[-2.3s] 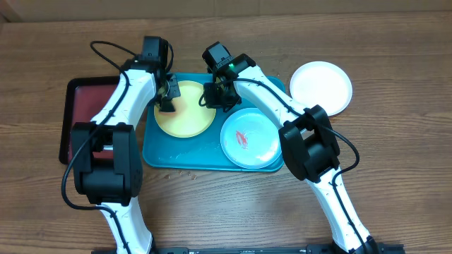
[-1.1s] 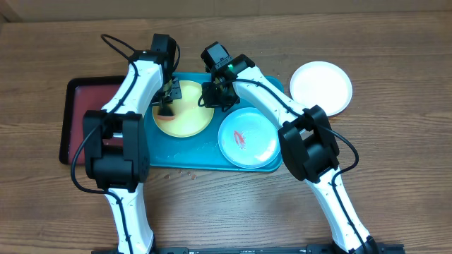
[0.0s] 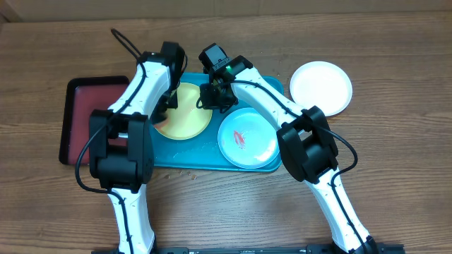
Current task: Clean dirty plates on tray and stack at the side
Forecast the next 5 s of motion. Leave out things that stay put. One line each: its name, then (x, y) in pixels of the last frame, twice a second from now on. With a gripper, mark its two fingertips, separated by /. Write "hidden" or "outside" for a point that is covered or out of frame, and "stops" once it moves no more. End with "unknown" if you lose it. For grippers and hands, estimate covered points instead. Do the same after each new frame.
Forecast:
yellow plate: (182, 111) (188, 102) (188, 80) (192, 65) (202, 73) (247, 74) (315, 72) (327, 84) (322, 88) stops
pink and dark sponge: (160, 121) (130, 104) (114, 110) (105, 114) stops
robot's left gripper: (150, 109)/(150, 109) (124, 91)/(124, 91) (97, 105)/(97, 105) (97, 105)/(97, 105) (97, 105)/(97, 105) (97, 106)/(97, 106) (100, 105)/(101, 104) stops
robot's right gripper: (212, 105)/(212, 105) (217, 95)/(217, 95) (207, 57)/(207, 57) (204, 51)/(204, 51) (200, 72)/(200, 72) (278, 64)/(278, 64) (353, 78)/(353, 78) (360, 91)/(362, 93) (308, 89)/(321, 91) (264, 121)/(278, 115) (269, 129)/(274, 127)

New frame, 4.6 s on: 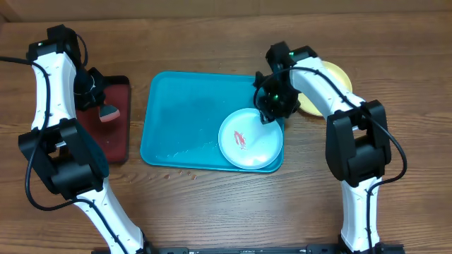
light blue plate: (250, 138) (240, 131) (234, 123) (230, 119) (220, 116) (212, 112) stops
pink and dark sponge: (109, 114) (109, 114) (109, 114) (109, 114) (105, 114) (102, 119) (103, 125) (102, 126) (101, 128) stops
robot's left gripper: (101, 104)/(101, 104) (101, 104)/(101, 104) (101, 104)/(101, 104) (101, 104)/(101, 104) (100, 103)/(100, 103) (97, 111)/(97, 111) (87, 119)/(97, 111) (93, 130)/(104, 120) (89, 126)/(102, 114) (90, 140)/(114, 119) (101, 130)/(103, 128)
robot's right gripper: (264, 124)/(275, 118) (271, 128)/(272, 128) (258, 118)/(266, 118) (260, 122)/(261, 122) (249, 109)/(249, 109) (239, 109)/(239, 109) stops

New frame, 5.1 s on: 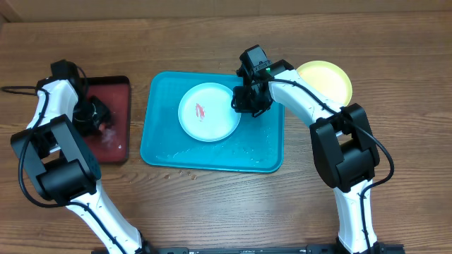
robot's left gripper: (93, 133)/(106, 121) (88, 123)/(101, 112) (87, 121)/(101, 111) (91, 111)/(93, 110) (88, 130)/(113, 112) (95, 129)/(116, 113) (100, 127)/(107, 121) (82, 121)/(107, 103) (81, 124)/(105, 107) (98, 124)/(102, 121) (100, 128)/(104, 125)

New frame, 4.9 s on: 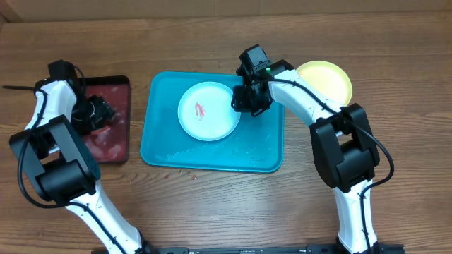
pink and dark sponge: (100, 128) (100, 127) (98, 124) (88, 111) (96, 120) (91, 99) (129, 104) (166, 108) (203, 113) (204, 115) (204, 117)
robot's left gripper: (93, 133)/(108, 121) (87, 135)/(112, 117) (96, 121)/(99, 119) (86, 104)/(86, 104) (96, 114)/(96, 114) (93, 92)/(93, 92) (138, 87)/(138, 87) (183, 85)/(183, 85) (207, 106)/(207, 106) (203, 108)/(211, 107) (195, 102)/(209, 100)

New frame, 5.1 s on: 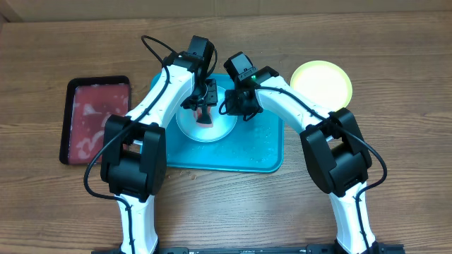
pink and dark sponge: (204, 118) (203, 119) (203, 120) (199, 119) (191, 114) (210, 118) (194, 111) (189, 113) (187, 117) (187, 121) (204, 127)
robot's left gripper: (196, 103)/(210, 101) (199, 109)/(208, 108) (204, 113)/(204, 113) (192, 112)/(192, 112) (197, 104)/(197, 104) (214, 112)/(214, 112) (179, 104)/(180, 104) (214, 103)/(215, 103) (211, 120)/(211, 120) (188, 111)/(188, 111) (219, 117)/(219, 117)

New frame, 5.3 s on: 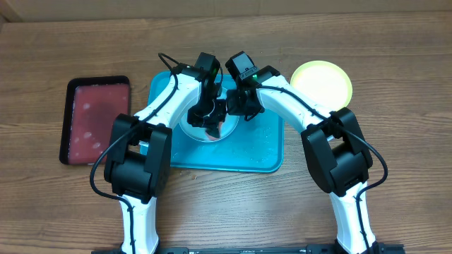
pink and dark sponge: (213, 131) (194, 106) (184, 114) (208, 102) (204, 119) (215, 112) (196, 115) (171, 110) (133, 104) (106, 117) (112, 123)
robot's left gripper: (215, 126)/(215, 126) (189, 95)/(189, 95) (182, 107)/(182, 107) (216, 96)/(217, 96) (203, 115)/(204, 115) (215, 108)/(216, 108) (193, 112)/(193, 112) (170, 93)/(170, 93) (119, 95)/(119, 95) (105, 114)/(106, 113) (99, 121)/(107, 113)

